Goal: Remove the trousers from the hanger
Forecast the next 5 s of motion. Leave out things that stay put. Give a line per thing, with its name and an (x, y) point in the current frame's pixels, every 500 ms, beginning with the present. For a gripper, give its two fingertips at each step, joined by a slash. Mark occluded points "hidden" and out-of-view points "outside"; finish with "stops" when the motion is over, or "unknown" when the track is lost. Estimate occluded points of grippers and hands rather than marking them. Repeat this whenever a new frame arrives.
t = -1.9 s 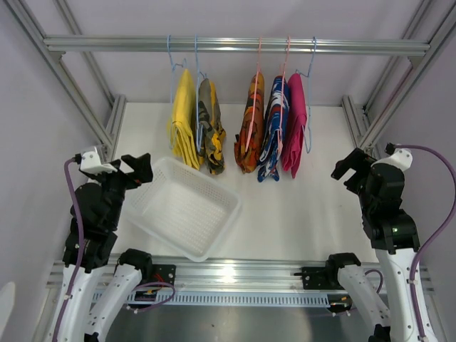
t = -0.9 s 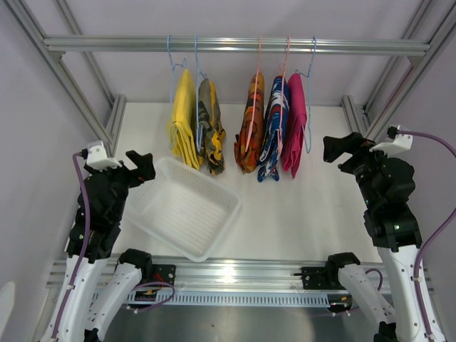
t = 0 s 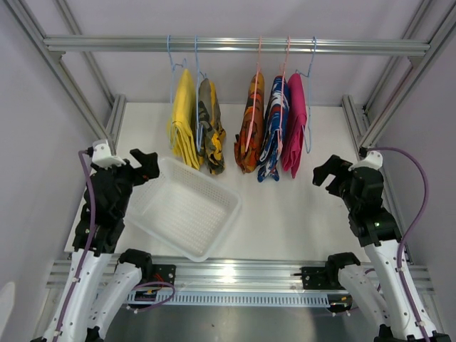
white plastic basket: (181, 208) (181, 208) (181, 208) (181, 208) (181, 208) (181, 208) (177, 206) (165, 196) (155, 181) (155, 172) (152, 173)
left gripper: (131, 150)/(156, 153) (136, 125)/(164, 133) (144, 97)/(177, 109) (138, 112)/(170, 127) (145, 135)/(165, 159) (147, 149)/(164, 174) (142, 169)/(164, 169) (137, 171)/(163, 149) (145, 155)/(171, 136) (158, 142)/(176, 125) (154, 106)/(172, 127)
right gripper: (315, 183)/(328, 190) (309, 186)/(321, 193) (301, 189)/(315, 196) (301, 185)/(316, 192) (306, 177)/(322, 184) (309, 174)/(324, 181) (309, 176)/(323, 182) (307, 177)/(321, 183) (305, 173)/(319, 180) (303, 172)/(317, 179) (308, 164)/(323, 172)

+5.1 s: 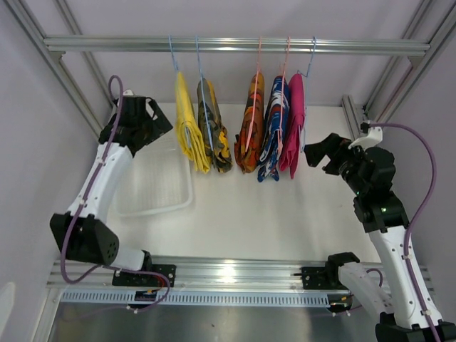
white plastic basket: (152, 173) (151, 173) (151, 173) (151, 173) (151, 173) (151, 173) (151, 173) (148, 174) (145, 175) (143, 175) (139, 177)
yellow trousers: (190, 126) (189, 125) (189, 125) (189, 124) (190, 122) (189, 121) (188, 122) (185, 123) (183, 123) (182, 124) (179, 126)
light blue wire hanger: (181, 95) (181, 95) (181, 95) (181, 95) (182, 94) (180, 94) (177, 94) (175, 94) (174, 94) (172, 94) (170, 94)
left gripper: (152, 100)/(172, 128) (143, 122)/(166, 147) (135, 145)/(163, 160) (131, 156)/(161, 165) (131, 157)/(160, 165) (131, 158)/(162, 166) (133, 159)/(164, 167) stops
right gripper: (309, 163)/(323, 170) (316, 141)/(333, 149) (237, 110)/(261, 123) (191, 106)/(216, 119) (169, 122)/(192, 130) (163, 124)/(185, 132) (162, 121)/(185, 129) (161, 113)/(183, 123) (158, 110)/(179, 119) (156, 110)/(174, 118) (155, 109)/(164, 114)

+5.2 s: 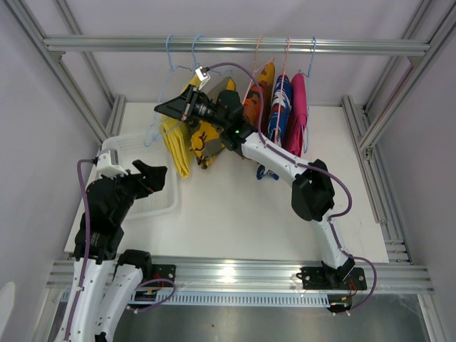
yellow trousers: (178, 128) (177, 130) (175, 136) (179, 134) (181, 136) (183, 123) (185, 115) (186, 122) (186, 127) (182, 127) (186, 114)
light blue wire hanger: (169, 94) (169, 93) (168, 91) (171, 90) (174, 93) (176, 93) (177, 92) (178, 94) (178, 96) (176, 95) (179, 93)
left gripper: (133, 162)/(166, 168) (133, 162)/(166, 168) (133, 162)/(166, 168) (133, 162)/(166, 168) (133, 162)/(166, 168) (132, 162)/(165, 167) (131, 154)/(164, 161) (137, 139)/(171, 145) (142, 127)/(178, 133) (143, 130)/(179, 136) (135, 150)/(173, 151)
right gripper: (154, 108)/(160, 112) (153, 106)/(156, 108) (152, 100)/(154, 103) (158, 100)/(160, 103) (164, 103)/(165, 106) (169, 112)/(171, 115) (169, 118)/(171, 122) (166, 109)/(167, 112) (162, 102)/(164, 104) (159, 101)/(161, 103) (164, 101)/(165, 104)

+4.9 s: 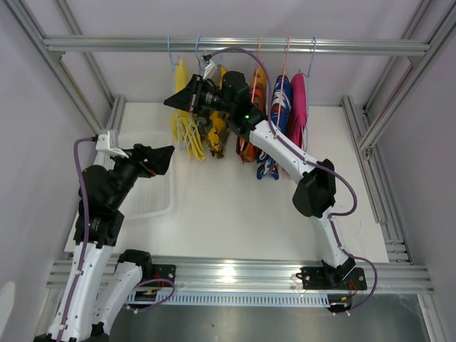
yellow trousers: (186, 113) (185, 117) (182, 116) (183, 111) (177, 113) (172, 120) (168, 125) (184, 134) (201, 152) (212, 168) (218, 164)
light blue wire hanger: (179, 93) (178, 94) (177, 94) (177, 91) (177, 90) (173, 89) (168, 86) (188, 98) (206, 120) (217, 138) (226, 137)
left gripper: (135, 145)/(174, 148) (136, 163)/(172, 163) (138, 166)/(173, 167) (138, 166)/(173, 167) (140, 165)/(175, 168) (140, 166)/(175, 169) (141, 166)/(175, 170) (139, 169)/(173, 172) (141, 166)/(173, 172) (166, 161)/(190, 173) (175, 170)/(207, 182)
right gripper: (164, 101)/(165, 104) (163, 102)/(165, 105) (164, 101)/(165, 104) (166, 99)/(167, 102) (169, 96)/(170, 98) (169, 91)/(170, 94) (167, 86)/(169, 89) (187, 98)/(189, 101) (206, 120)/(208, 123) (221, 138)/(223, 142) (229, 145)/(231, 149)

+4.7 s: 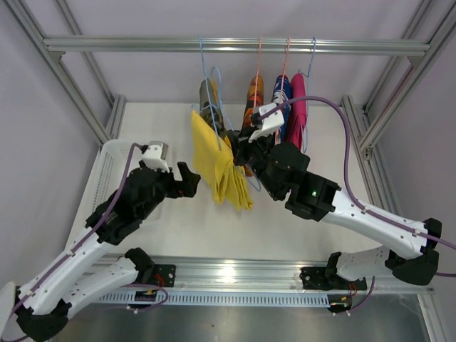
yellow trousers: (218, 164) (218, 165) (218, 166) (221, 167) (224, 167) (225, 167) (225, 167) (225, 168) (226, 169) stops
light blue wire hanger: (224, 135) (227, 137) (228, 139) (230, 141) (233, 143) (234, 142) (234, 142) (234, 143) (235, 146) (235, 151) (234, 155)
left gripper: (180, 163)/(199, 177) (173, 173)/(211, 185) (168, 178)/(217, 188) (176, 176)/(225, 184) (184, 174)/(233, 181) (191, 172)/(239, 180) (193, 172)/(240, 178) (192, 172)/(238, 177) (195, 173)/(237, 176) (201, 172)/(235, 174) (205, 171)/(230, 173)
right gripper: (229, 134)/(231, 138) (229, 151)/(231, 155) (227, 162)/(230, 166) (232, 163)/(234, 167) (236, 164)/(239, 168) (238, 164)/(241, 167) (238, 164)/(241, 167) (238, 164)/(241, 168) (239, 167)/(242, 170) (239, 172)/(242, 175) (239, 177)/(242, 180)

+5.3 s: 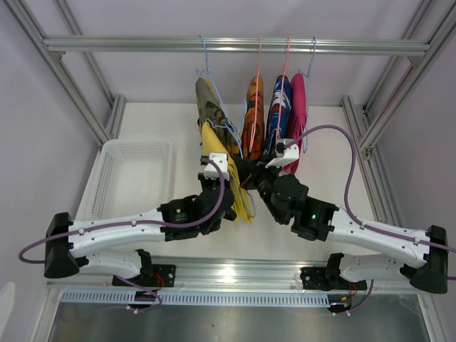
yellow trousers: (224, 174) (212, 177) (198, 178) (185, 174) (176, 173) (167, 171) (137, 174) (127, 189) (123, 196) (129, 196) (135, 194)
light blue wire hanger: (234, 157) (229, 164) (225, 170) (222, 175) (218, 178) (214, 181) (224, 191) (234, 197) (241, 201) (246, 203) (249, 205)
left gripper: (208, 170)/(226, 172) (192, 168)/(205, 168) (173, 164)/(182, 163) (155, 160)/(164, 159) (146, 159)/(156, 158) (139, 159)/(148, 158) (106, 163)/(115, 161) (98, 177)/(107, 175) (97, 185)/(106, 184) (113, 191)/(121, 190) (127, 194)/(135, 194)
right gripper: (239, 180)/(242, 184) (239, 188)/(242, 192) (240, 196)/(243, 199) (240, 201)/(242, 204) (235, 202)/(238, 205) (229, 202)/(232, 205) (236, 206)/(239, 210) (247, 212)/(250, 215) (254, 216)/(257, 219) (260, 219)/(263, 223) (264, 222)/(267, 225)

